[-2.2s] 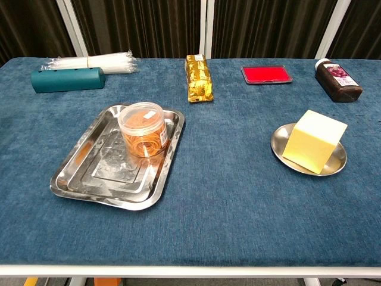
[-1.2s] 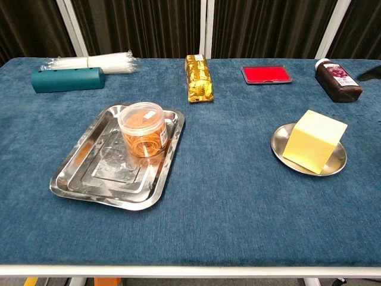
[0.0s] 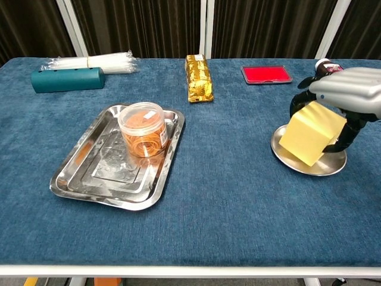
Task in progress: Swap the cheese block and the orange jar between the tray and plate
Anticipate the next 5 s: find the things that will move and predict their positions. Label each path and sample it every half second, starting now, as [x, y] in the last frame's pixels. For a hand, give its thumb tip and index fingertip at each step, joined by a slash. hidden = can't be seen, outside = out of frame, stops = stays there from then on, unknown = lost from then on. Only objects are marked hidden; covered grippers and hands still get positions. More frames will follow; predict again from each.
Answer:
yellow cheese block: [312, 133] [260, 92] [226, 106] [229, 113] stops
clear jar of orange rubber bands: [143, 129] [143, 129] [143, 129] [143, 129] [143, 129] [143, 129] [143, 130] [154, 128] [199, 135] [238, 160] [238, 165]
left robot hand: outside outside outside outside outside [100, 145]/[126, 70] [131, 145]/[159, 89] [148, 144]/[173, 99] [191, 153]/[219, 107] [226, 179]/[261, 122] [199, 154]/[239, 78]
right robot hand: [323, 150]/[292, 117] [271, 110]/[243, 72] [237, 119]/[208, 84] [262, 110]/[229, 54] [341, 74]/[339, 0] outside outside outside outside outside outside

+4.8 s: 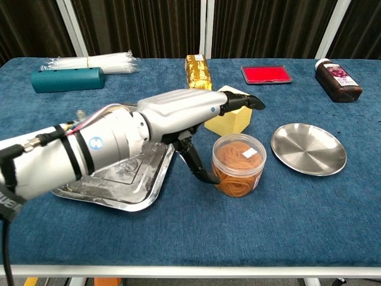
yellow cheese block: [229, 113] [229, 113] [229, 113] [229, 113] [226, 111] [199, 105] [129, 104] [130, 120] stops
left robot hand: [219, 182]/[264, 107] [187, 126]/[225, 54] [198, 112]/[241, 51] [216, 123]/[263, 76] [224, 123]/[254, 96] [200, 114]/[224, 91] [130, 113]/[154, 88] [117, 127]/[160, 76] [72, 102]/[110, 34] outside outside

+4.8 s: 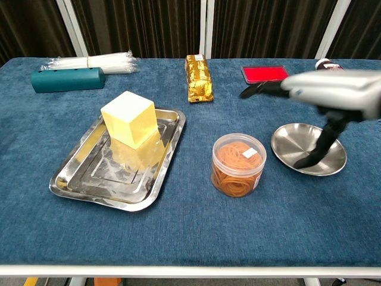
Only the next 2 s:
clear jar of orange rubber bands: [238, 165] [242, 160] [267, 149] [314, 136] [314, 142]
right robot hand: [295, 166]/[240, 97] [271, 170]/[228, 119] [277, 165]/[244, 125] [323, 153]/[293, 108] [329, 160]/[296, 107]

